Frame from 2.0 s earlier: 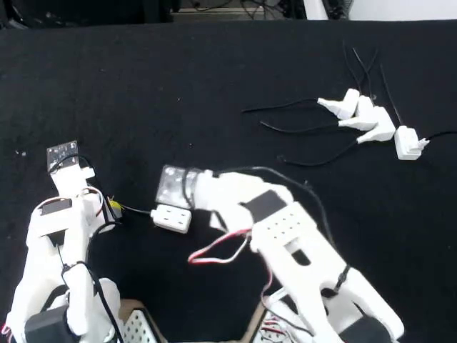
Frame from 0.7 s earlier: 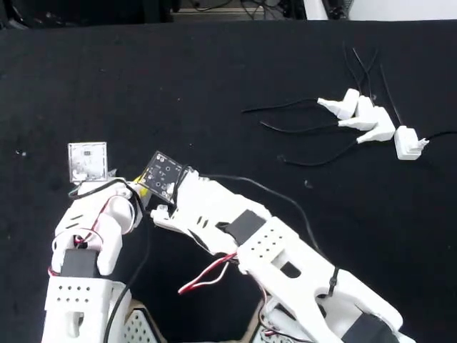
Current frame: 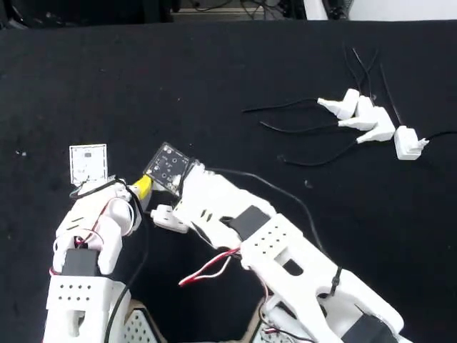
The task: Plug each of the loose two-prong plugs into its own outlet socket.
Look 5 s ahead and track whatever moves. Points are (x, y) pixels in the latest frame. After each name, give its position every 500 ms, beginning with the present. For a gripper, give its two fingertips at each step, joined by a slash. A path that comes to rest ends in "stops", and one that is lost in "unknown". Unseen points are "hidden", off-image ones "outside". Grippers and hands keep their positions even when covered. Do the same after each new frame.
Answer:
white two-prong plug: (169, 188) (182, 203) (210, 212) (226, 218) (226, 217) (226, 215) (226, 215) (224, 211) (219, 200) (191, 187) hidden
left gripper: (151, 176)/(116, 175) (152, 181)/(116, 179) (153, 179)/(115, 179) (154, 178)/(114, 179) (154, 178)/(114, 179) (154, 178)/(114, 179) (154, 178)/(114, 179) (154, 178)/(114, 179) (154, 178)/(114, 179) (152, 161)/(115, 167) (166, 171)/(131, 168)
right gripper: (168, 197)/(176, 184) (180, 211)/(189, 198) (208, 222)/(217, 208) (225, 228)/(233, 214) (220, 226)/(231, 213) (220, 224)/(231, 211) (220, 224)/(231, 211) (219, 220)/(229, 207) (215, 211)/(225, 196) (189, 200)/(198, 185) (177, 198)/(186, 183)

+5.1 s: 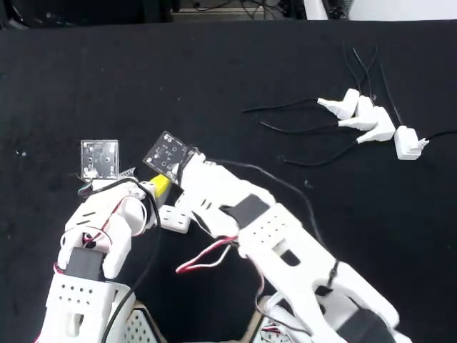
left gripper: (170, 174)/(135, 169) (153, 184)/(122, 178) (137, 193)/(110, 187) (125, 203)/(101, 198) (119, 215)/(98, 210) (117, 220)/(96, 215) stops
right gripper: (176, 198)/(184, 184) (177, 208)/(185, 193) (179, 217)/(185, 202) (176, 222)/(181, 207) (165, 219)/(170, 205) (157, 217)/(161, 203) (152, 216)/(156, 201) (154, 214)/(159, 199) (156, 214)/(162, 199) stops

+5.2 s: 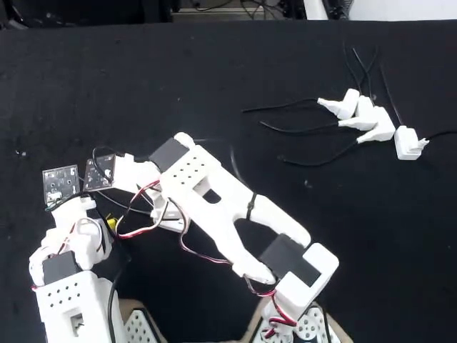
white two-prong plug: (164, 209) hidden hidden hidden hidden hidden hidden hidden hidden hidden (172, 214)
left gripper: (117, 220)/(96, 215) (130, 208)/(105, 202) (147, 188)/(117, 182) (148, 185)/(118, 181) (148, 182)/(119, 179) (147, 182)/(119, 180) (141, 193)/(115, 190) (134, 204)/(111, 200) (129, 214)/(108, 210) (130, 220)/(110, 216) (130, 226)/(111, 223)
right gripper: (159, 217)/(164, 202) (156, 215)/(161, 200) (154, 215)/(159, 201) (151, 211)/(158, 197) (148, 206)/(156, 193) (148, 203)/(157, 190) (159, 206)/(166, 192) (169, 208)/(175, 194) (177, 210)/(181, 196) (174, 216)/(177, 201) (171, 221)/(172, 206)

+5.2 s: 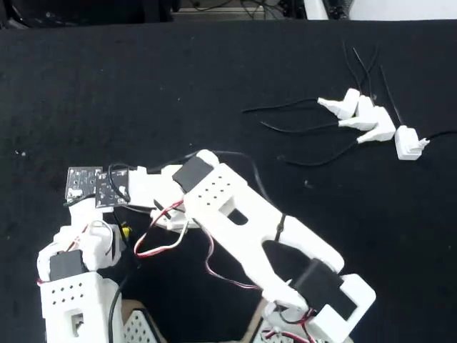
white two-prong plug: (172, 214) (172, 212) (172, 211) (171, 209) (173, 207) (172, 210) (174, 210) (196, 216) (203, 217) (205, 217) hidden
right gripper: (169, 223)/(171, 208) (170, 221)/(171, 206) (170, 219)/(171, 204) (170, 218)/(171, 203) (173, 215)/(174, 200) (171, 219)/(172, 204) (173, 218)/(174, 203) (193, 224)/(196, 209) (199, 225)/(202, 210) (200, 225)/(203, 210) (202, 221)/(205, 206)

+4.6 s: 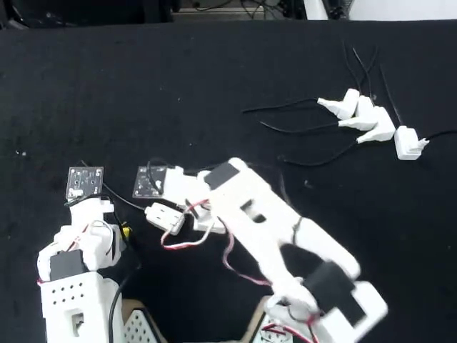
left gripper: (131, 229)/(112, 225) (129, 223)/(111, 219) (128, 218)/(109, 214) (127, 212)/(108, 208) (168, 176)/(136, 168) (172, 168)/(138, 159) (168, 167)/(134, 158) (163, 166)/(129, 156) (168, 169)/(134, 162) (183, 182)/(147, 176) (188, 190)/(154, 184)
right gripper: (201, 225)/(204, 210) (202, 220)/(206, 206) (204, 216)/(208, 201) (205, 211)/(210, 197) (194, 201)/(202, 188) (188, 200)/(196, 186) (184, 200)/(192, 186) (179, 200)/(188, 186) (187, 205)/(194, 191) (208, 218)/(213, 204) (217, 224)/(220, 209)

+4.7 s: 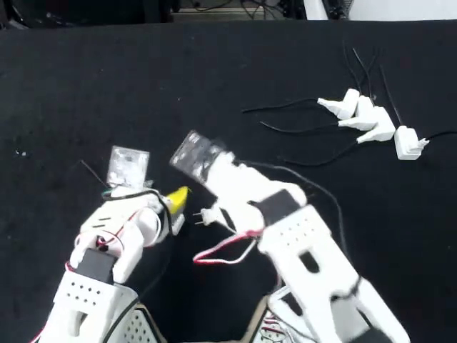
white two-prong plug: (213, 216) (214, 217) (214, 216) (212, 208) (214, 203) (213, 203) (209, 196) (190, 178) (182, 182) (180, 184) (178, 180)
left gripper: (189, 187)/(153, 182) (188, 192)/(155, 186) (151, 166)/(115, 179) (151, 166)/(115, 179) (151, 166)/(115, 179) (151, 166)/(115, 179) (150, 166)/(115, 179) (159, 166)/(124, 177) (164, 166)/(130, 170) stops
right gripper: (216, 223)/(220, 209) (217, 224)/(220, 209) (217, 224)/(219, 209) (214, 216)/(214, 201) (214, 212)/(215, 196) (214, 212)/(215, 196) (209, 205)/(211, 190) (188, 190)/(195, 175) (180, 193)/(188, 178) (177, 196)/(186, 181) (173, 191)/(183, 177)

